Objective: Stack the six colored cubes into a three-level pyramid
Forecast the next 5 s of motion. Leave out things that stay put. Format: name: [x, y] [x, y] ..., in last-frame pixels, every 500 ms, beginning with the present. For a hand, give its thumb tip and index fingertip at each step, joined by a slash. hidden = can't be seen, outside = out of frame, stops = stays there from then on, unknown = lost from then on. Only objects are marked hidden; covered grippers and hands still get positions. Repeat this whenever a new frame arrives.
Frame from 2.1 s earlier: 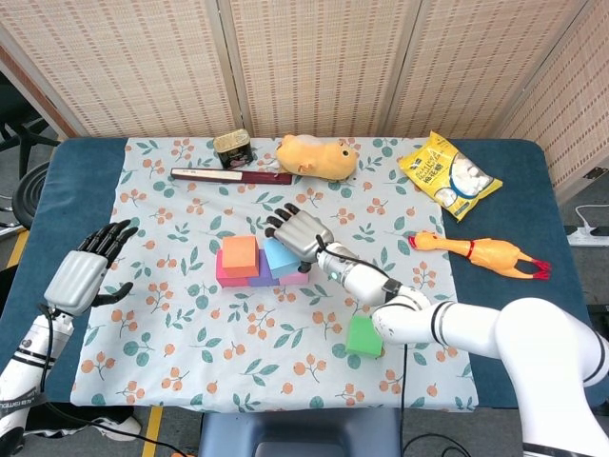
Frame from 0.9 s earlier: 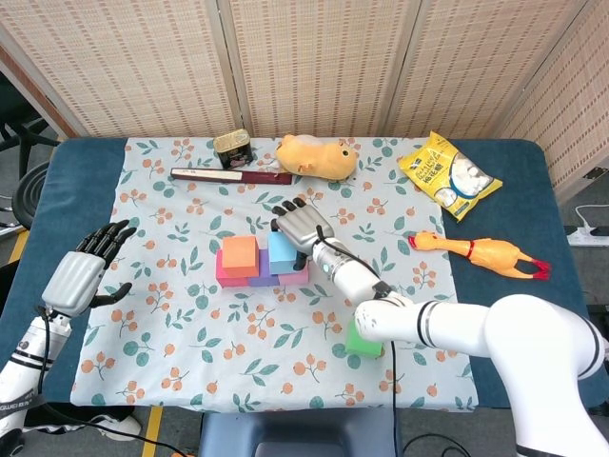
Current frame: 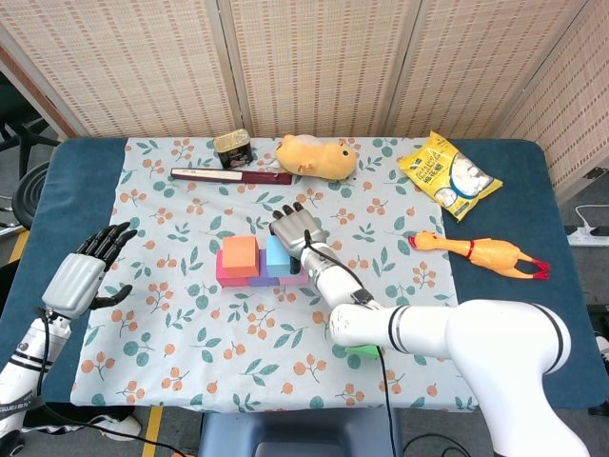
right robot hand: [293, 273]/[272, 233] [290, 273]/[269, 234] [289, 273]/[267, 233] [287, 273]/[265, 232] [286, 273]/[264, 231] [288, 272]/[266, 230] [288, 272]/[266, 229] [287, 272]/[266, 229] [286, 272]/[265, 229] [285, 272]/[265, 229] [285, 273]/[262, 222]

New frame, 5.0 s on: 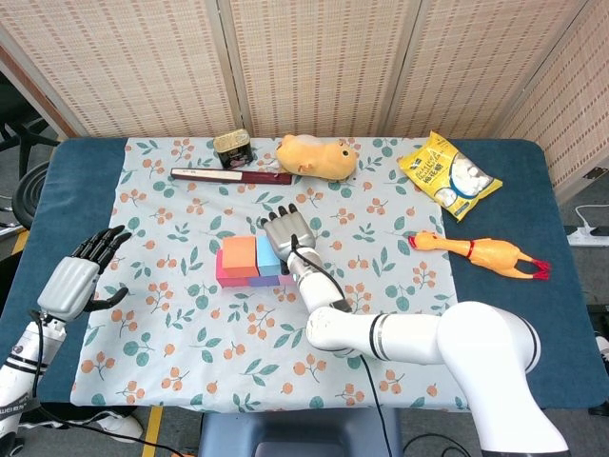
green cube: hidden [364, 337] [364, 337] [364, 337] [364, 337] [364, 337] [364, 336] [361, 326] [351, 298] [323, 269] [276, 247]
right robot hand: [285, 273]/[262, 222] [291, 268]/[266, 208] [326, 269]/[301, 205] [369, 303]/[343, 240] [385, 342]/[356, 281] [383, 360]/[352, 300] [373, 362]/[344, 307] [366, 348]/[341, 299] [358, 320]/[331, 275] [331, 289]/[301, 248] [285, 264]/[251, 228]

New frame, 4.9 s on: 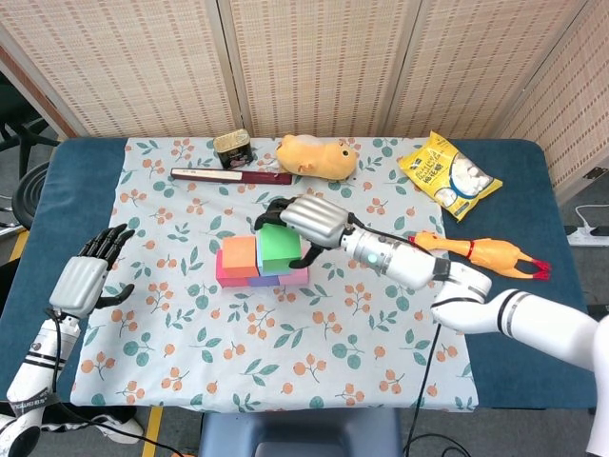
green cube: [281, 248] [257, 244] [250, 242] stops
right robot hand: [289, 265]/[256, 228] [266, 260]/[232, 227] [259, 258]/[224, 220] [258, 259]/[223, 219] [257, 259]/[222, 218] [258, 258]/[223, 217] [259, 260]/[222, 217] [258, 259]/[220, 212] [260, 259]/[219, 209] [258, 258]/[218, 210] [257, 259]/[221, 216]

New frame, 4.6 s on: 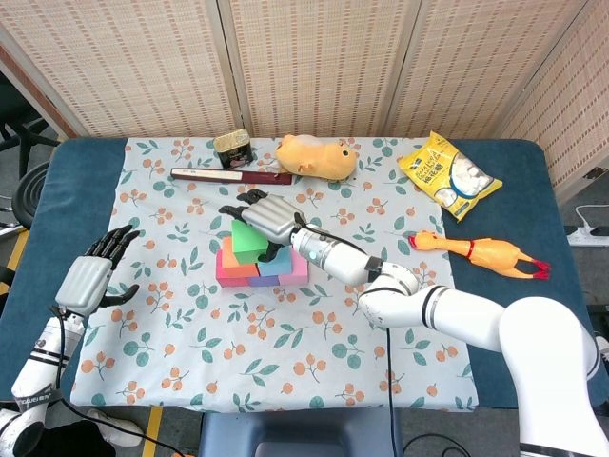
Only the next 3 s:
left robot hand: [138, 285]/[140, 231] [139, 285]/[140, 231] [139, 286]/[141, 231] [139, 285]/[141, 231] [139, 285]/[141, 231] [137, 284]/[139, 230] [110, 282]/[105, 227]
right robot hand: [258, 258]/[218, 210] [257, 260]/[221, 218] [256, 261]/[224, 221] [256, 261]/[221, 217] [257, 260]/[218, 211] [259, 260]/[218, 208] [311, 235]/[280, 172]

